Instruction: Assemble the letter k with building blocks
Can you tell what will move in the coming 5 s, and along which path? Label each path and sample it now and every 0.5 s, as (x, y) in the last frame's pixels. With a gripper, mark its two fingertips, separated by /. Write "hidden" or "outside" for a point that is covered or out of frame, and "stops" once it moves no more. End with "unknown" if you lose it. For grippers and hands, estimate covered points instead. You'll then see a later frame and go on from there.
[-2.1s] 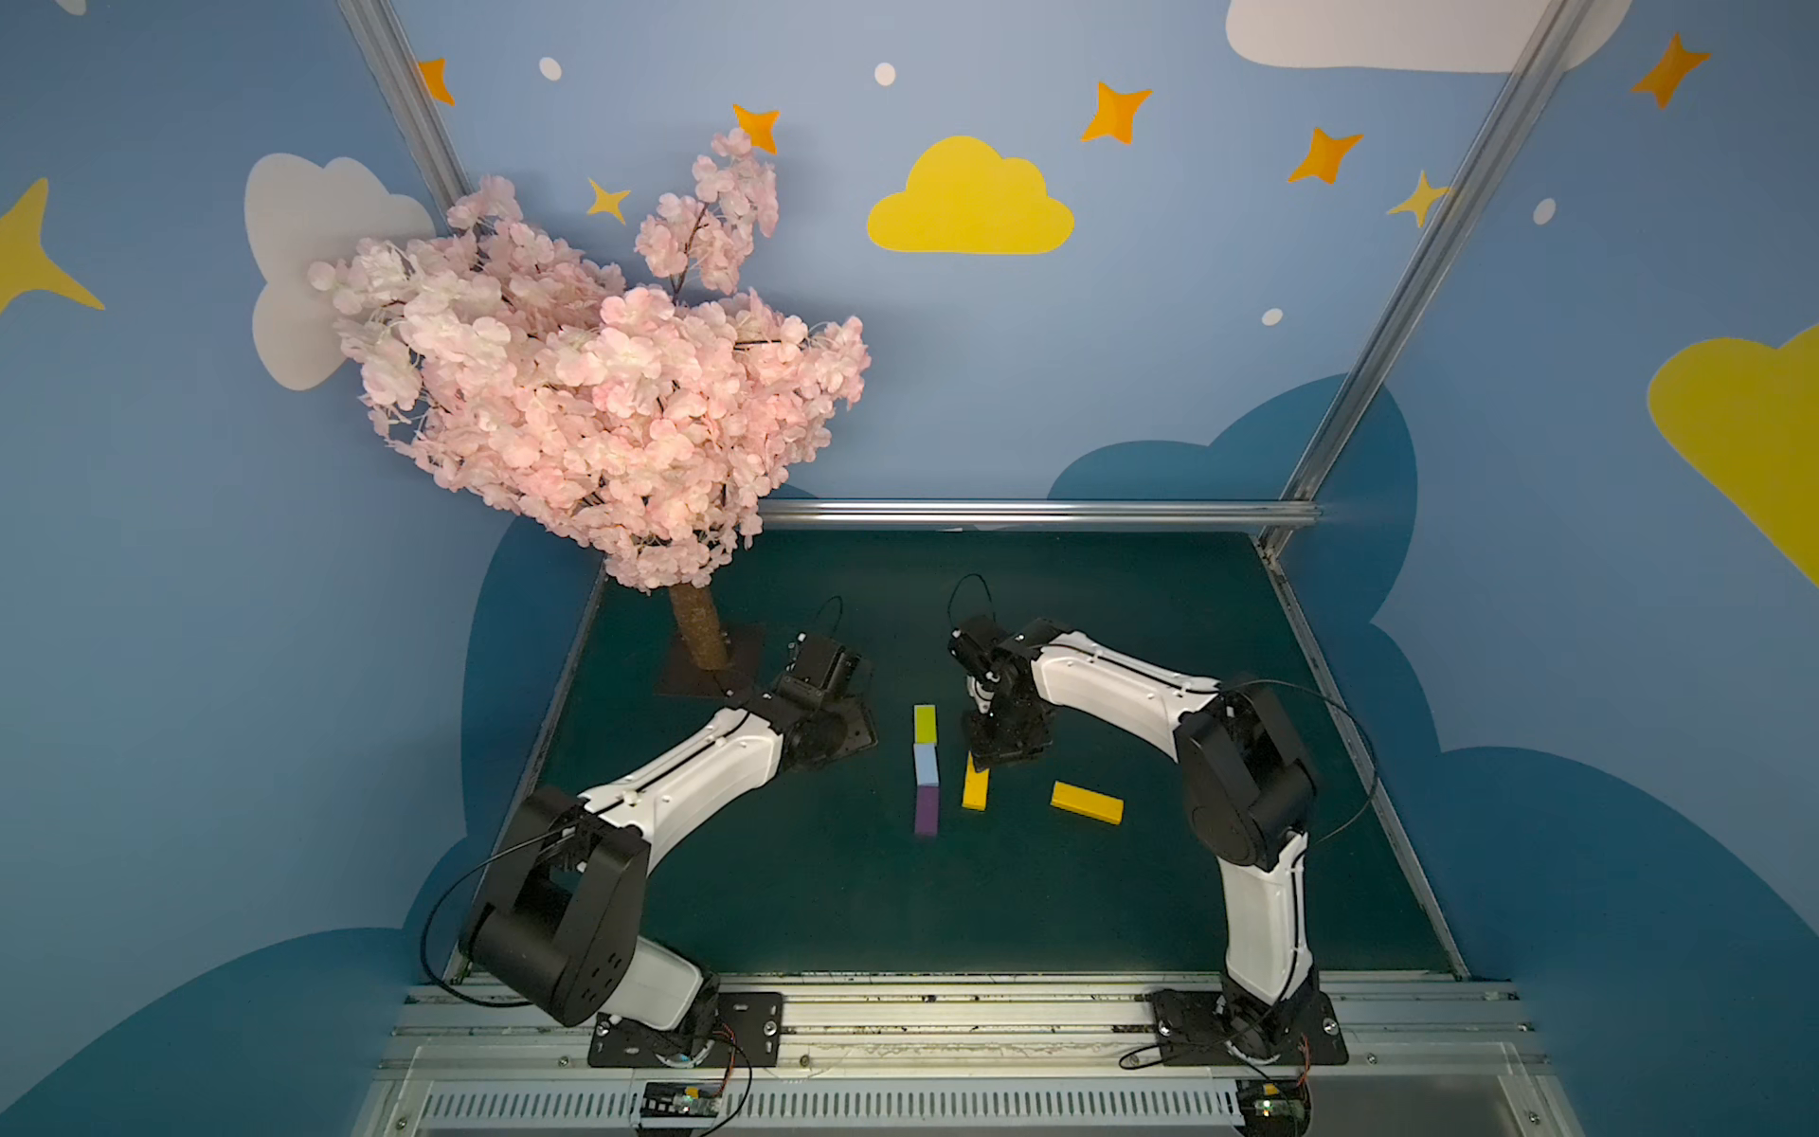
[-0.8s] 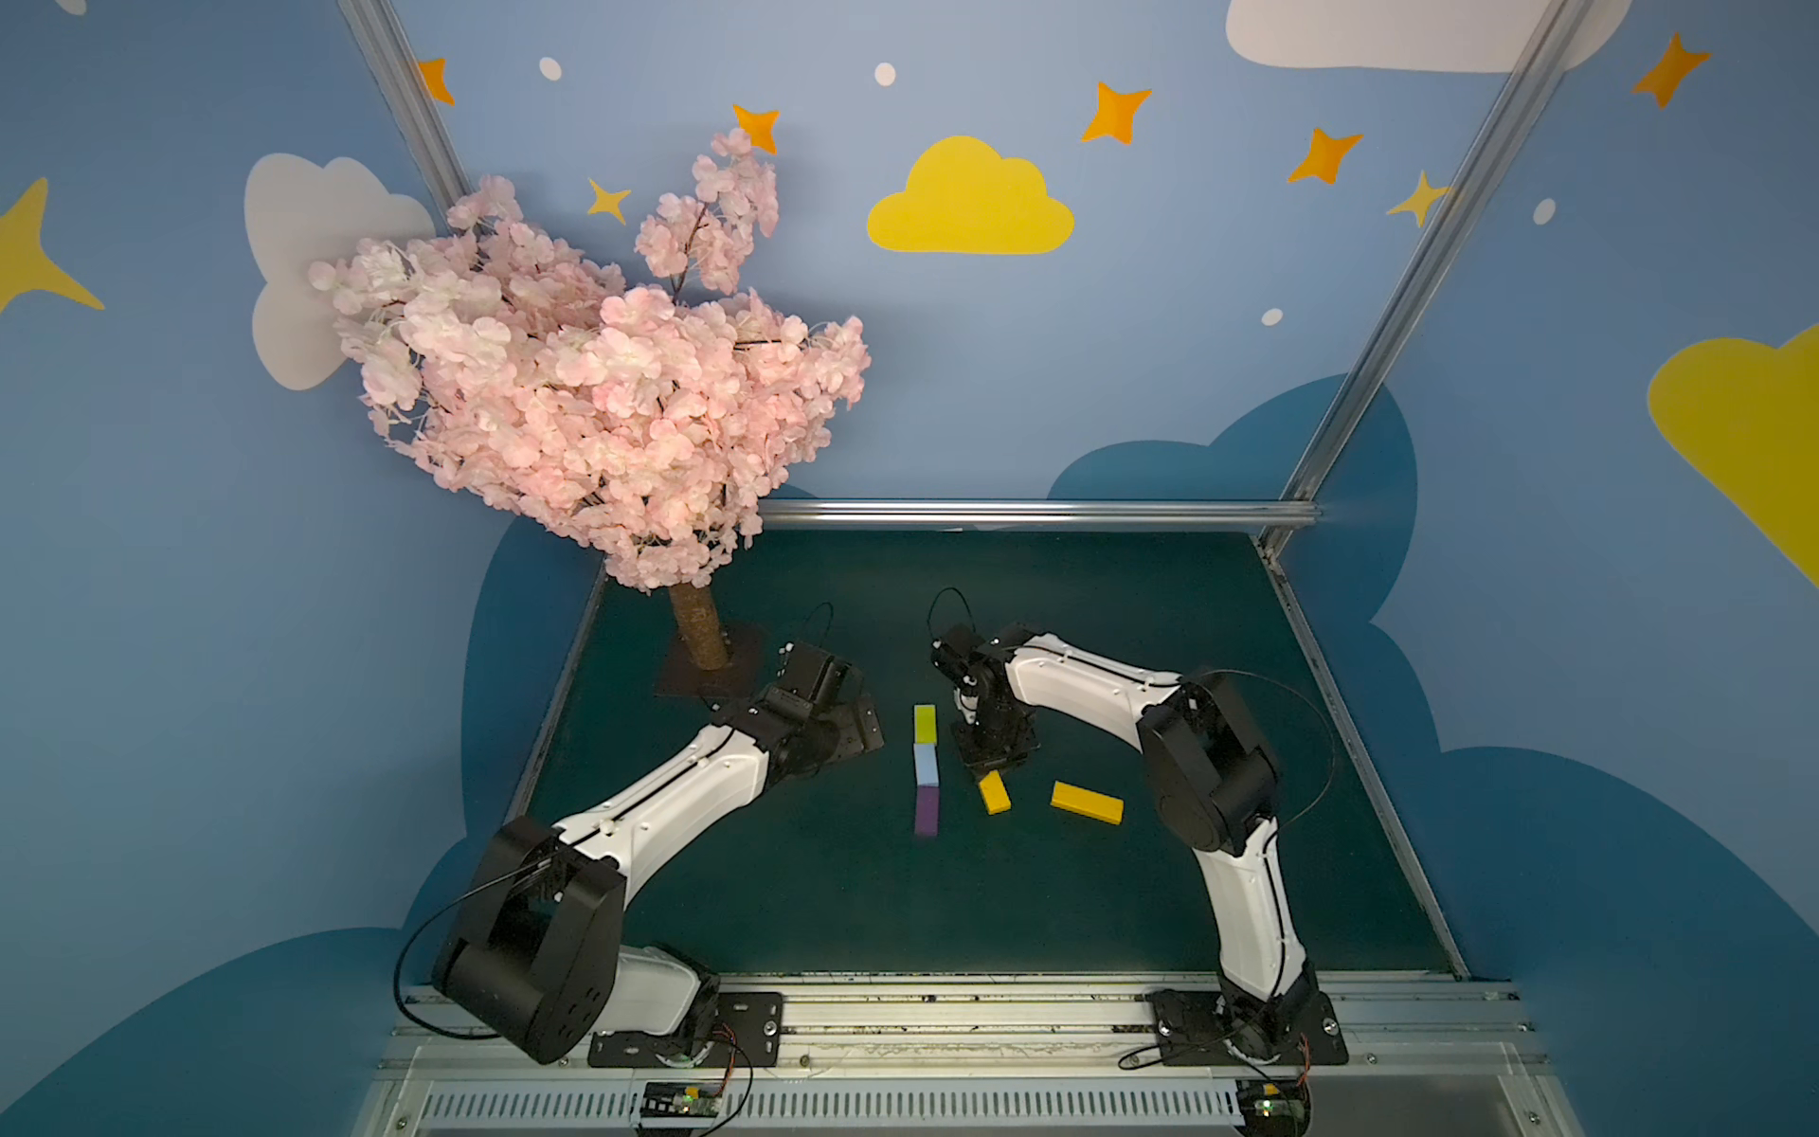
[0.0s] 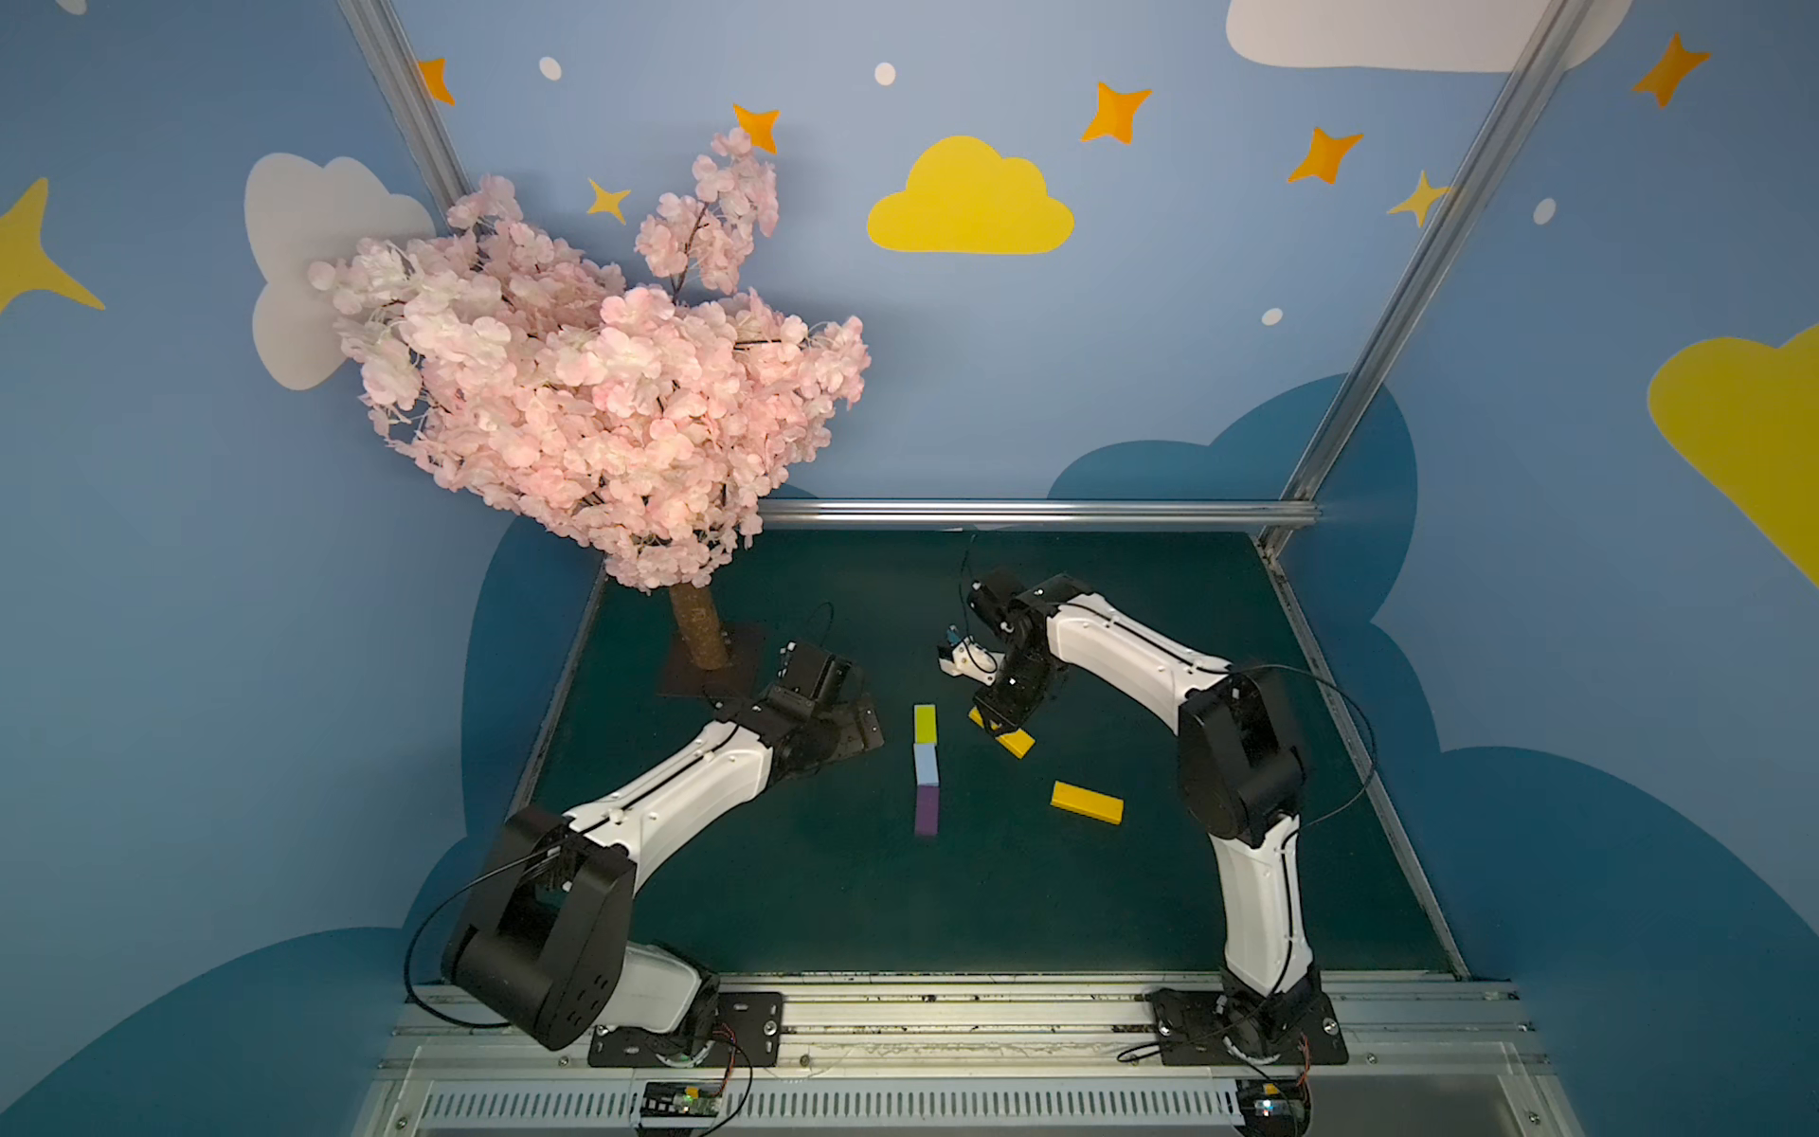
yellow rectangular block: (1000, 731) (989, 731) (982, 720) (978, 720) (975, 733) (966, 734) (967, 746) stops
right gripper: (989, 736)/(1012, 716) (978, 736)/(1000, 716) (967, 718)/(997, 716) (963, 712)/(995, 724) (967, 719)/(992, 739) (961, 720)/(983, 743) (962, 729)/(986, 752) (965, 722)/(994, 747) (999, 680)/(1008, 641) (1094, 766)/(1153, 781) (1093, 789)/(1144, 806)

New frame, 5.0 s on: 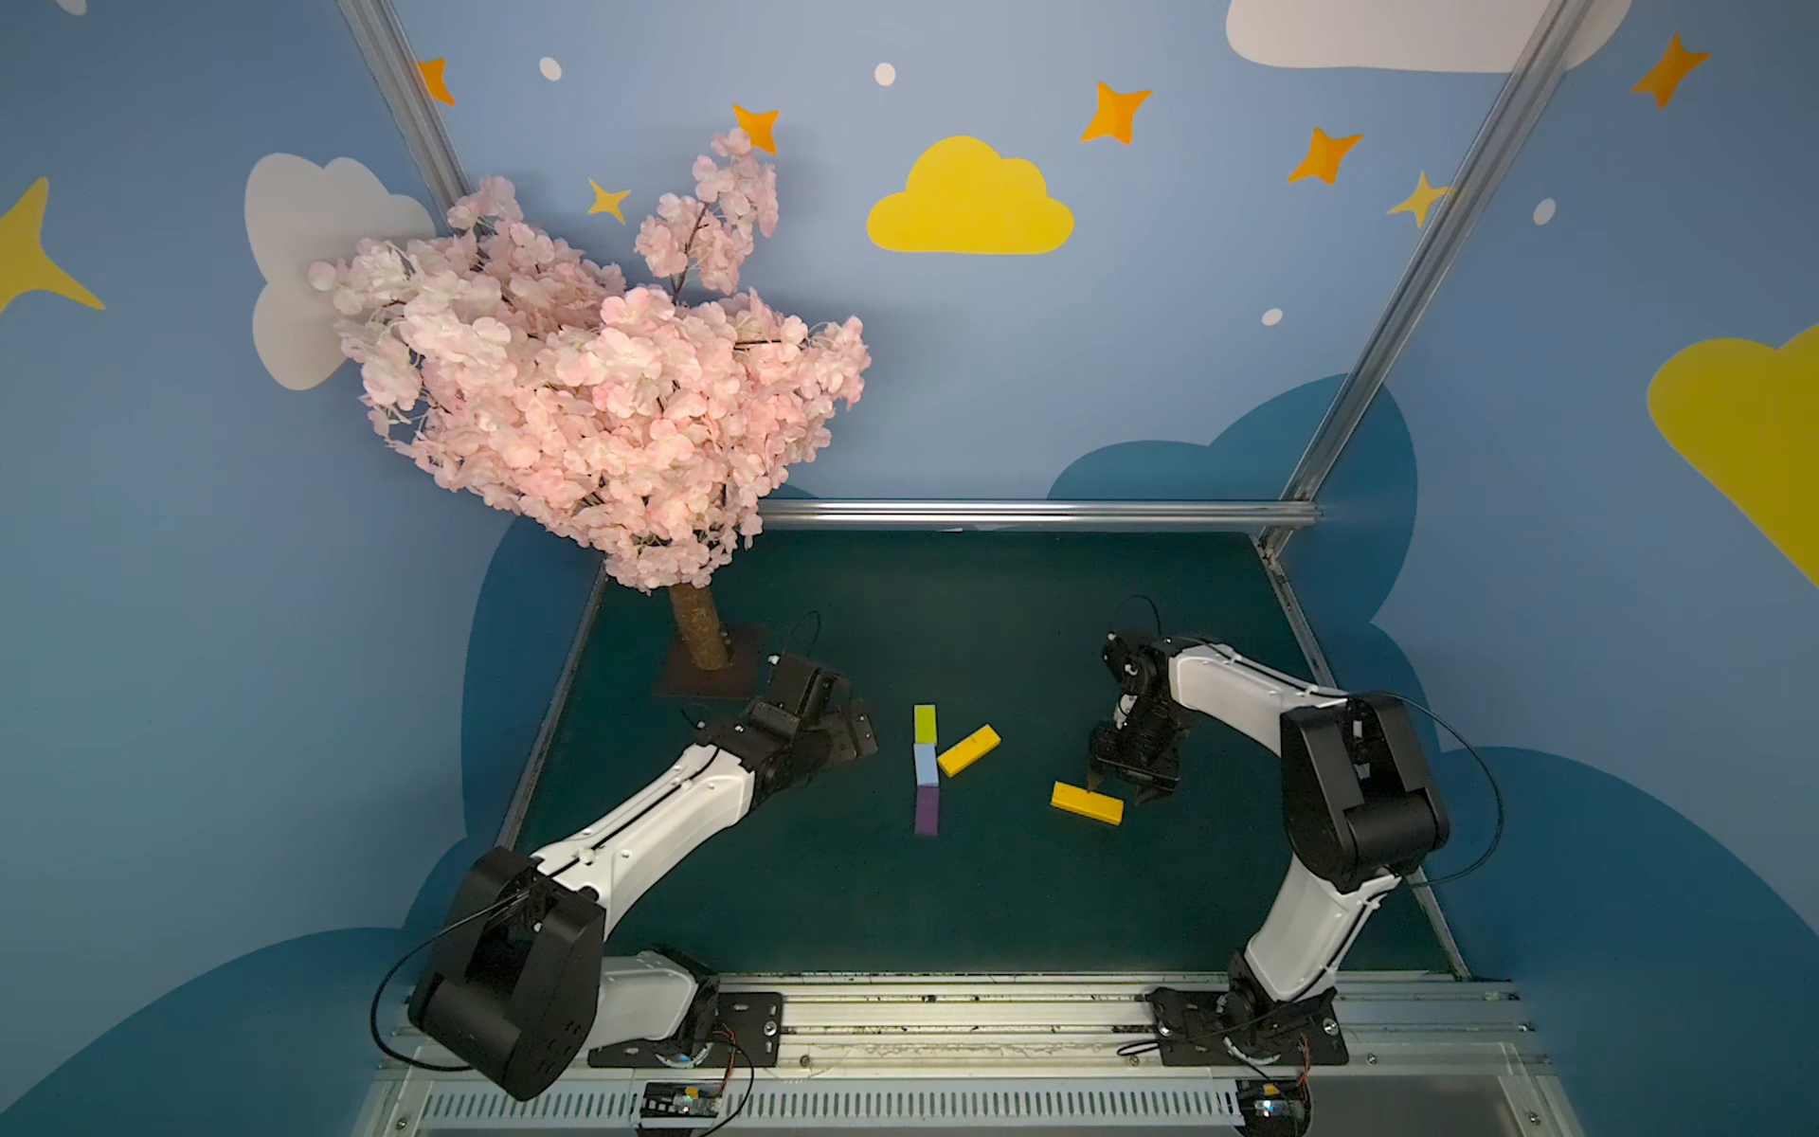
yellow rectangular block: (1088, 804) (1066, 836) (1066, 836) (1066, 836) (1066, 836) (1063, 839) (1035, 825) (998, 803) (985, 799) stops
right gripper: (1094, 787)/(1145, 804) (1074, 810)/(1123, 827) (1079, 841)/(1120, 832) (1052, 847)/(1100, 839) (1043, 841)/(1069, 819) (1046, 841)/(1072, 821) (1018, 831)/(1043, 808) (983, 812)/(1006, 789) (972, 808)/(994, 785) stops

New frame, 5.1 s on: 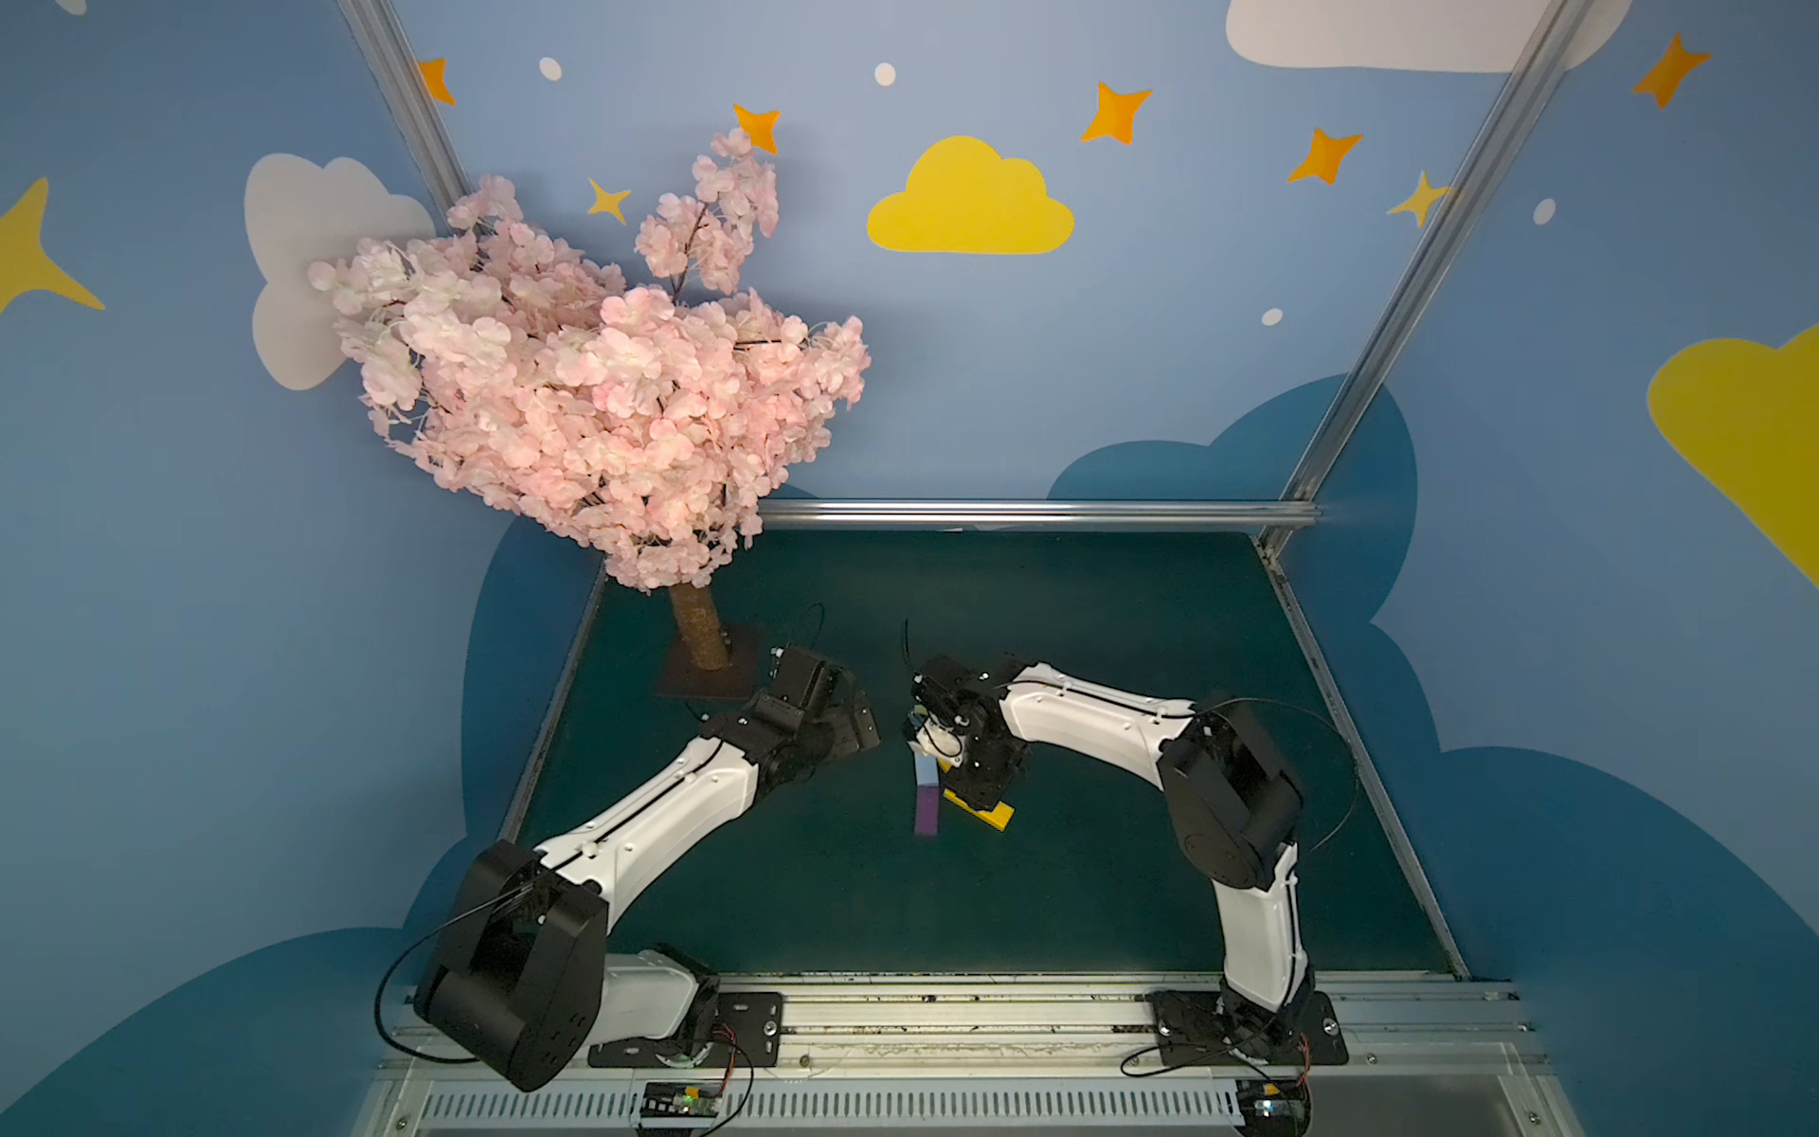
left gripper: (875, 745)/(864, 705) (867, 739)/(858, 699) (838, 738)/(835, 702) (810, 737)/(814, 703) (781, 735)/(786, 702) stops
right gripper: (969, 810)/(992, 776) (1020, 731)/(1003, 685) (1141, 751)/(1143, 709) (1184, 766)/(1185, 727) (1169, 756)/(1172, 719) (1178, 752)/(1179, 715) (1175, 753)/(1175, 717) (1163, 745)/(1163, 711) (1155, 736)/(1155, 702) stops

